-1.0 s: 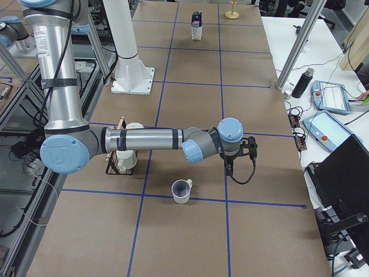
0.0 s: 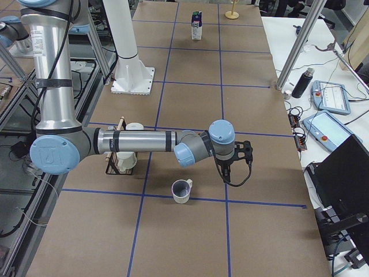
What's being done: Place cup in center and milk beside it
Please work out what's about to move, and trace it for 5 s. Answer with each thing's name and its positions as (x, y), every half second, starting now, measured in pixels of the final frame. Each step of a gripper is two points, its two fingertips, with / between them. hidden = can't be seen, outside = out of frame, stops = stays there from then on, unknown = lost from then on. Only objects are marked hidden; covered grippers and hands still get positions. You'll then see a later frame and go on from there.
white mug with dark interior: (182, 191) (182, 191) (182, 191) (182, 191) (182, 191) (184, 184) (202, 138) (221, 91) (221, 84) (219, 82) (219, 82)
left gripper (near arm): (227, 182)/(227, 178) (223, 184)/(223, 180) (210, 192)/(210, 188) (191, 203)/(192, 199) (178, 211)/(179, 206) (181, 202)/(182, 198) (199, 148)/(201, 145) (218, 94)/(219, 91) (219, 84)/(220, 82) stops

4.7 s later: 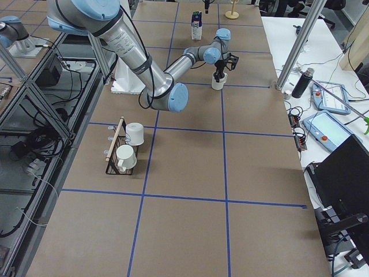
blue and white milk carton: (197, 26) (197, 26) (197, 26) (198, 27) (209, 36) (218, 45) (217, 57) (216, 68) stops
left gripper (near arm): (217, 82)/(219, 80) (220, 82)/(222, 79) (223, 82)/(225, 79) (225, 84)/(228, 80) (220, 96)/(223, 93) (216, 108)/(218, 105) (213, 117)/(215, 114) (211, 126)/(213, 123) (212, 134)/(213, 130) (212, 155)/(213, 152) (212, 177)/(213, 173)
right gripper (far arm): (206, 14)/(206, 11) (203, 15)/(203, 12) (200, 16)/(200, 12) (199, 18)/(199, 14) (211, 26)/(211, 22) (222, 34)/(222, 31) (222, 46)/(222, 42) (222, 52)/(222, 48) (221, 32)/(221, 28) outside outside

